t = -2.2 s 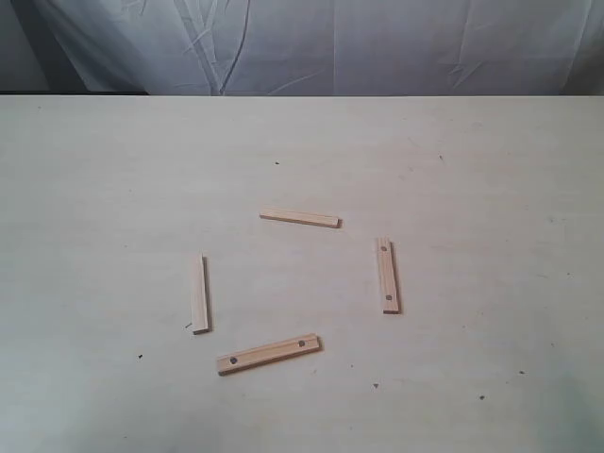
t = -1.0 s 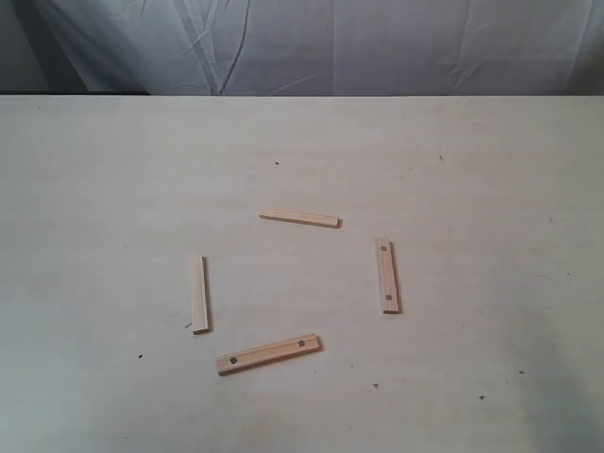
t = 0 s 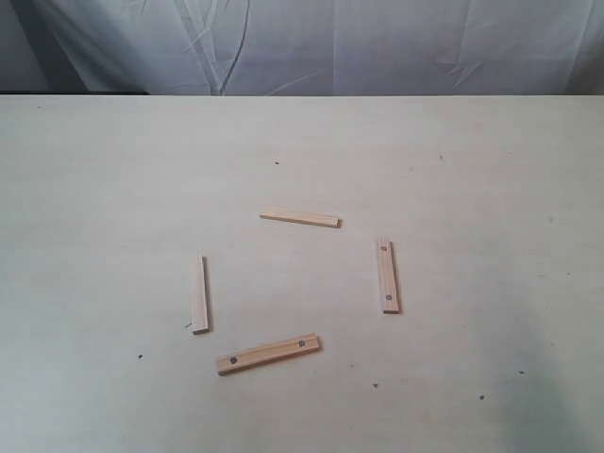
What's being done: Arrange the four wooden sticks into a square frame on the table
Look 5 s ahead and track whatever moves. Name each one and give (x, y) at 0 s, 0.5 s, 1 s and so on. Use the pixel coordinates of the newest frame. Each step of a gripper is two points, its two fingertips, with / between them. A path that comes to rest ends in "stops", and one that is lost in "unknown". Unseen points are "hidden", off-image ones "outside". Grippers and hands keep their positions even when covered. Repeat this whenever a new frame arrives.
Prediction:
plain wooden stick: (300, 218) (300, 218) (300, 218) (300, 218) (300, 218) (300, 218) (301, 217) (310, 215) (321, 214) stops
wooden stick with two dots: (388, 276) (388, 276) (388, 276) (388, 276) (384, 268) (355, 245) (321, 232) (336, 234) (352, 232) stops
robot's left gripper: outside (95, 199)/(96, 199) (129, 221)/(129, 221) (132, 217)/(132, 217) (133, 215)/(134, 215) (136, 209)/(137, 209) (137, 205)/(137, 205) (136, 201)/(137, 201) (136, 201)/(137, 201) (172, 246)/(178, 246) (197, 271)/(219, 270)
robot's right gripper: outside (509, 175)/(509, 175) (379, 251)/(412, 250) (365, 277)/(398, 278) (382, 285)/(400, 285) (332, 220)/(350, 223) (315, 241)/(332, 243) (332, 238)/(349, 239) (339, 235)/(366, 234) (383, 187)/(417, 189) (418, 167)/(453, 169)

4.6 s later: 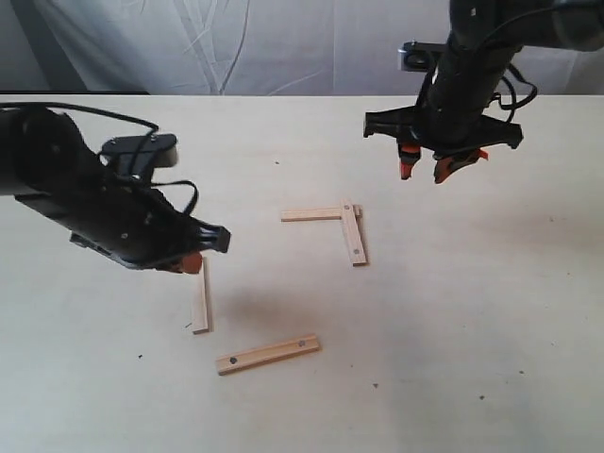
plain wooden stick: (198, 294) (198, 294) (197, 294) (209, 267) (243, 228) (275, 237) (300, 244) (295, 240) stops
robot's left gripper: (188, 266)/(201, 267) (184, 267)/(208, 266) (182, 300)/(225, 297) (189, 291)/(208, 291) (256, 215)/(275, 211) (294, 249)/(312, 245) (301, 245)/(318, 241) (290, 240)/(307, 236) (278, 243)/(310, 237) (160, 144)/(172, 145) (109, 190)/(110, 190)
robot's right gripper: (399, 177)/(435, 180) (416, 168)/(452, 169) (413, 166)/(447, 168) (411, 167)/(446, 169) (441, 157)/(475, 163) (441, 153)/(474, 158) (441, 153)/(474, 158) (441, 152)/(474, 157) (440, 150)/(473, 155) (394, 177)/(425, 174) (283, 325)/(297, 290)

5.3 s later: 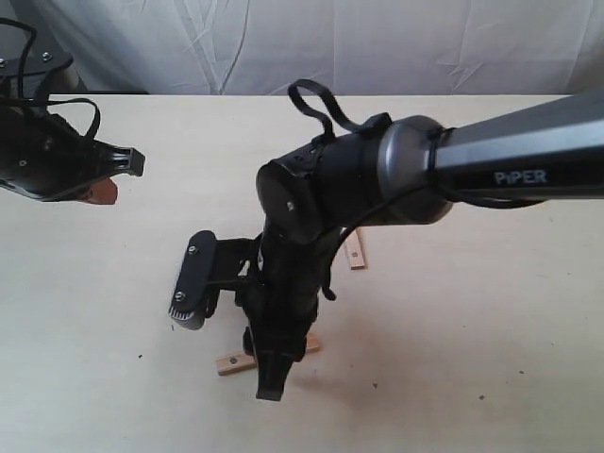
wooden stick with two dots: (268, 354) (273, 334) (298, 253) (323, 252) stops
robot's left gripper: (114, 199)/(114, 199) (117, 188)/(117, 188) (117, 183)/(117, 183) (120, 181)/(120, 181) (122, 185)/(123, 185) (86, 160)/(87, 160) outside outside stops
robot's right gripper: (265, 370)/(270, 331) (268, 370)/(269, 350) (312, 255)/(311, 238) (320, 262)/(320, 246) (323, 207)/(336, 190) (479, 188)/(480, 188) (580, 134)/(581, 134) outside outside outside outside

